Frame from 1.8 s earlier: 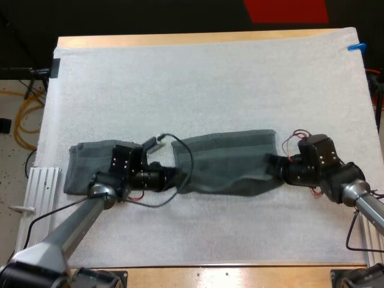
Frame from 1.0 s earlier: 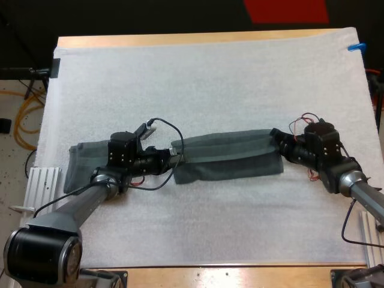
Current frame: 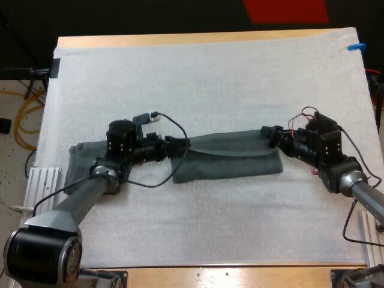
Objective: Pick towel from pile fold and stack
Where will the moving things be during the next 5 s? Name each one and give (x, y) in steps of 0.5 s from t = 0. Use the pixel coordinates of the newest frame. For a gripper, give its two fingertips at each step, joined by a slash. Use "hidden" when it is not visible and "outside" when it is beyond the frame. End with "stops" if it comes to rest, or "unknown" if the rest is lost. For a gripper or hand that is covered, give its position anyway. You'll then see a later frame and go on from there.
robot's left gripper: (187, 142)/(194, 139) (180, 119)/(191, 119) (144, 139)/(168, 146) (134, 170)/(160, 175) (134, 171)/(160, 176) (135, 172)/(160, 177) (135, 172)/(160, 177) (136, 172)/(161, 177) (136, 172)/(161, 177) (138, 173)/(163, 177) (143, 158)/(165, 155)
robot's right gripper: (266, 132)/(289, 132) (275, 116)/(302, 107) (297, 130)/(300, 129) (276, 156)/(276, 156) (256, 149)/(256, 149) (255, 160)/(255, 160) (255, 157)/(255, 157) (251, 138)/(251, 138) (257, 111)/(257, 111) (279, 102)/(308, 93) (307, 114)/(331, 110)

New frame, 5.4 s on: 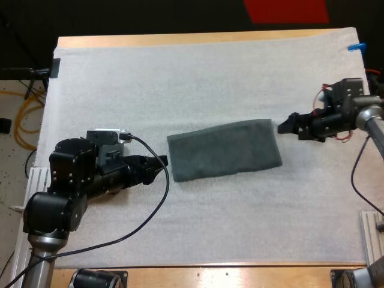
dark grey towel: (224, 150) (224, 150) (224, 151) (260, 143) (276, 141) (264, 145) (257, 147) stops
robot's left gripper: (144, 159)/(166, 156) (144, 159)/(166, 156) (144, 159)/(166, 156) (144, 159)/(166, 156) (144, 161)/(166, 157) (144, 162)/(165, 158) (144, 162)/(165, 158) (144, 161)/(166, 158) (168, 150)/(188, 146) (207, 149)/(225, 141) (221, 159)/(238, 146)
robot's right gripper: (287, 129)/(306, 128) (258, 142)/(276, 139) (266, 143)/(270, 143) (303, 135)/(303, 135) (319, 123)/(320, 123) (267, 138)/(268, 138) (250, 140)/(253, 140) (236, 134)/(260, 125) (271, 132)/(301, 114) (305, 167)/(340, 149) (314, 172)/(351, 154)

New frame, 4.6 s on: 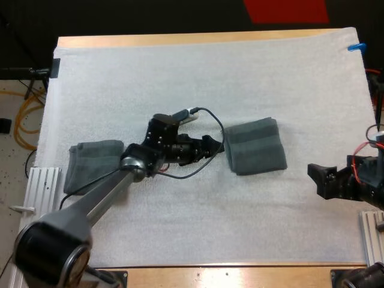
dark grey towel: (256, 147) (256, 147) (257, 147) (259, 146) (216, 150) (162, 154) (107, 158) (96, 161) stops
robot's left gripper: (210, 152)/(229, 142) (224, 157)/(241, 144) (242, 160)/(261, 146) (257, 154)/(262, 151) (215, 146)/(215, 146) (128, 146)/(129, 146) (90, 147)/(91, 147) (69, 149)/(92, 149) (70, 138)/(99, 137) (77, 131)/(107, 132) (75, 155)/(106, 155)
robot's right gripper: (309, 170)/(345, 152) (314, 172)/(351, 154) (314, 173)/(352, 155) (314, 173)/(352, 155) (310, 170)/(346, 152) (298, 164)/(332, 145) (289, 166)/(319, 146) (288, 166)/(319, 146) (288, 166)/(319, 146) (289, 142)/(321, 124) (350, 117)/outside

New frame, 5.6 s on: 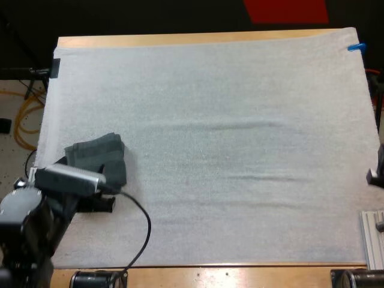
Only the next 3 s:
robot's left gripper: (67, 160)/(101, 164) (42, 219)/(81, 224) (60, 255)/(95, 259) (70, 210)/(103, 214) (81, 203)/(112, 207) stops
robot's right gripper: (383, 149)/outside outside outside (369, 205)/outside (356, 204)/outside stops

